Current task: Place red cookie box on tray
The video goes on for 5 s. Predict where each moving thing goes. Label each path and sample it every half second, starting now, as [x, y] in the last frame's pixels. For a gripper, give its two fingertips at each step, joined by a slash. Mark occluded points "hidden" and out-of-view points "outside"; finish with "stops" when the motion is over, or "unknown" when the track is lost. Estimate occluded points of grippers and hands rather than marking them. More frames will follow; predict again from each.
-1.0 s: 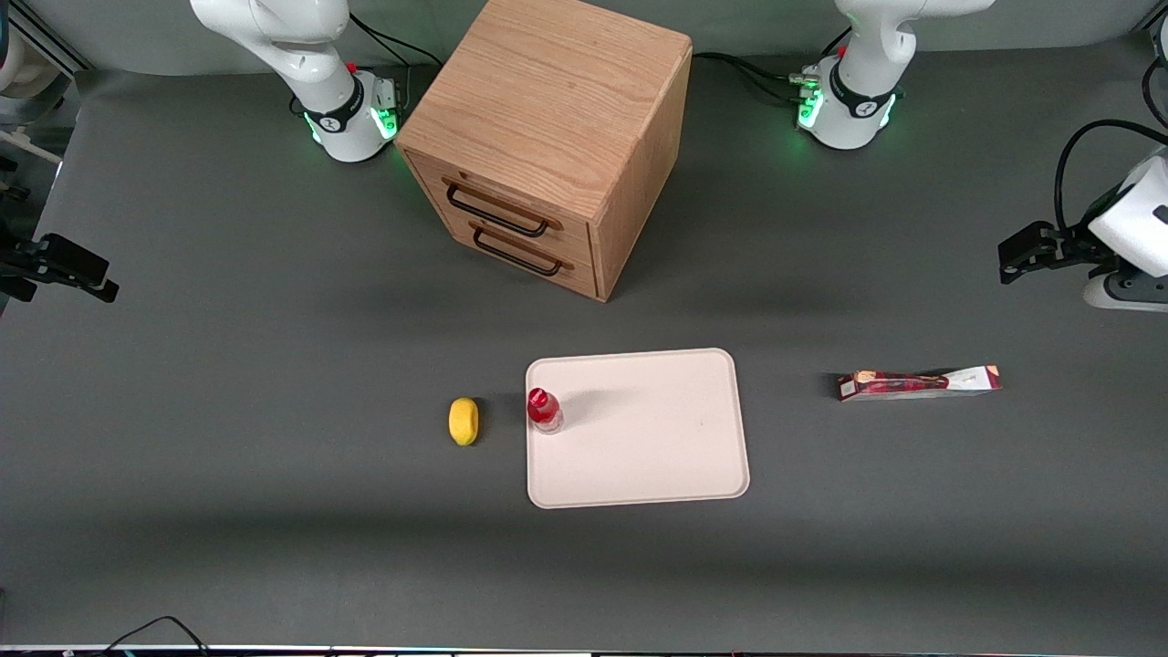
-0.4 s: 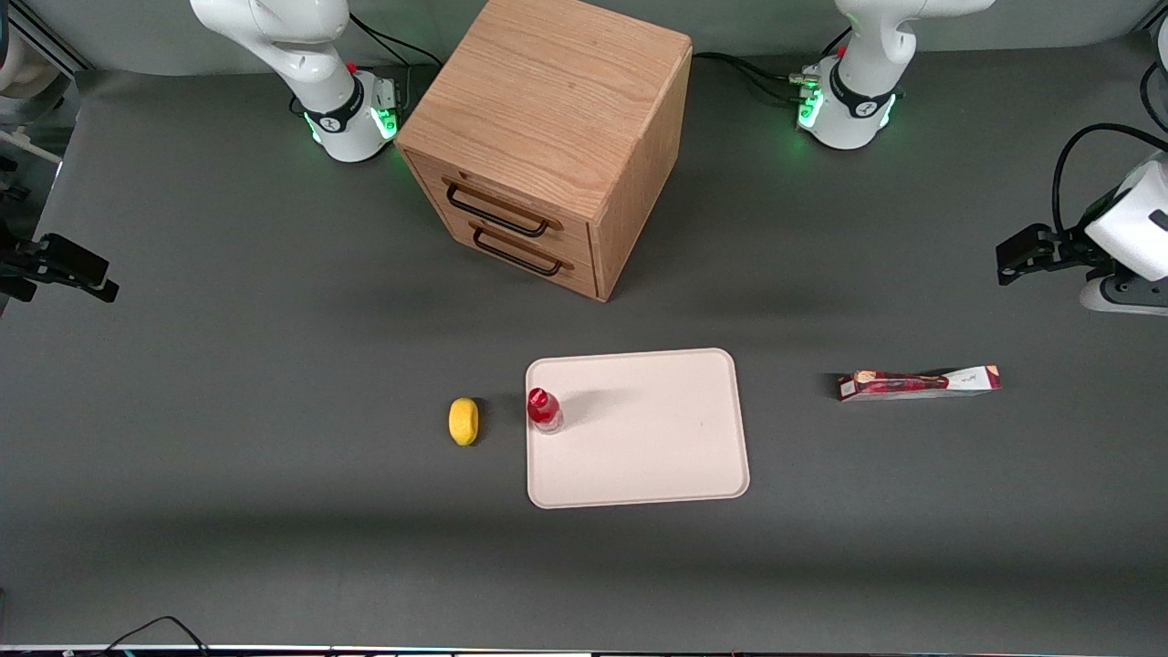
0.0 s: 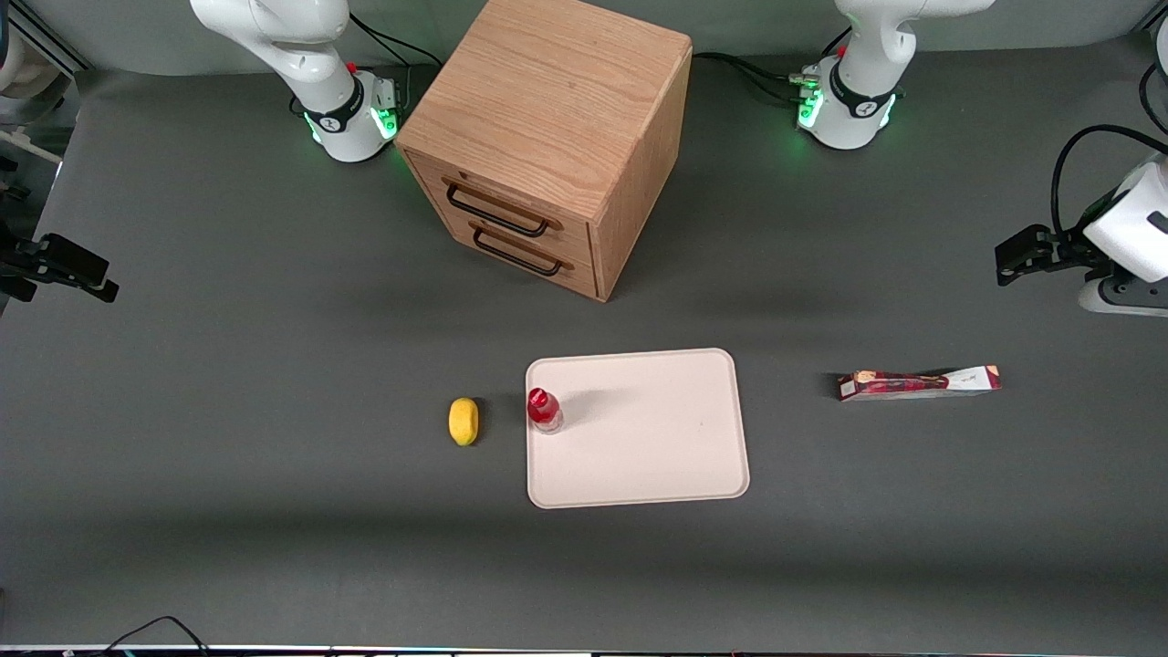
red cookie box: [920, 383] [920, 383] [920, 383] [920, 383] [920, 383] [920, 383] [920, 383] [920, 383] [919, 381] [922, 379] [957, 372]
gripper: [1002, 279]/[1084, 283] [1000, 275]/[1081, 284] [1008, 260]/[1083, 299] [1031, 263]/[1084, 320] [980, 311]/[1010, 369] [945, 333]/[963, 387] [929, 349]/[942, 400] [921, 354]/[931, 404] [915, 363]/[920, 396] [916, 380]/[916, 384] [946, 380]/[947, 383]

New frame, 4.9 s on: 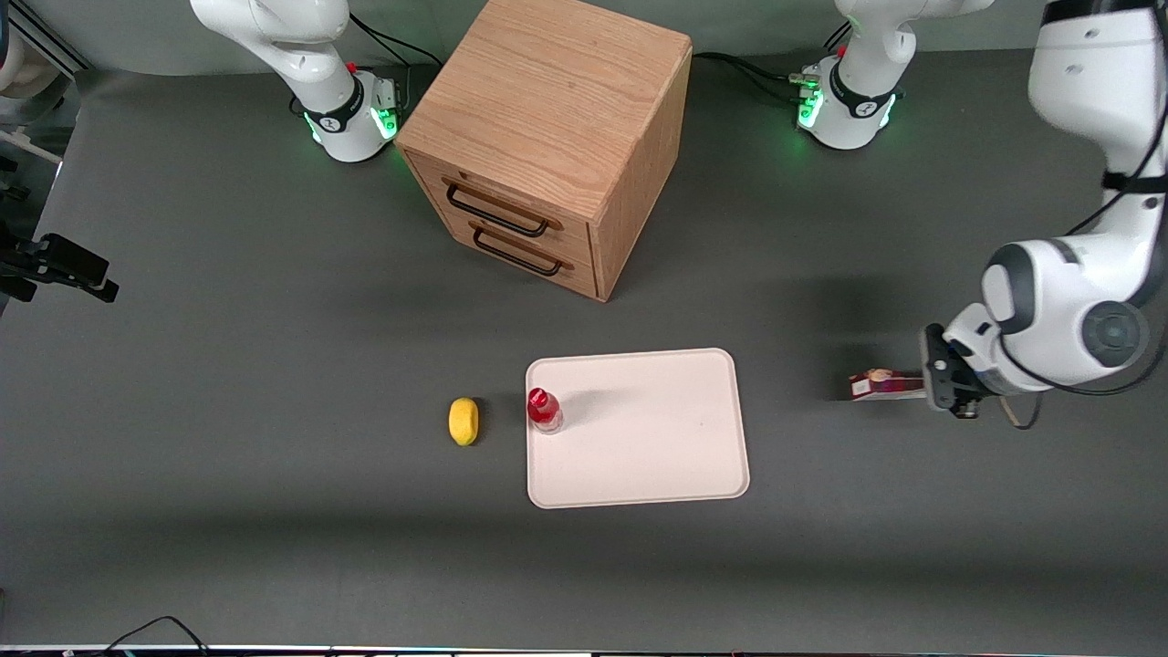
red cookie box: [933, 381] [1035, 339] [1043, 310] [942, 308] [790, 344] [729, 389] [709, 403] [719, 419] stops
gripper: [932, 383]/[932, 387] [1036, 335]/[1037, 339] [1090, 286]/[1092, 291] [943, 298]/[946, 302] [781, 336]/[786, 337] [728, 392]/[732, 393] [706, 400]/[710, 400] [715, 418]/[718, 418] [708, 423]/[727, 423] [696, 426]/[747, 428] [731, 390]/[793, 392]

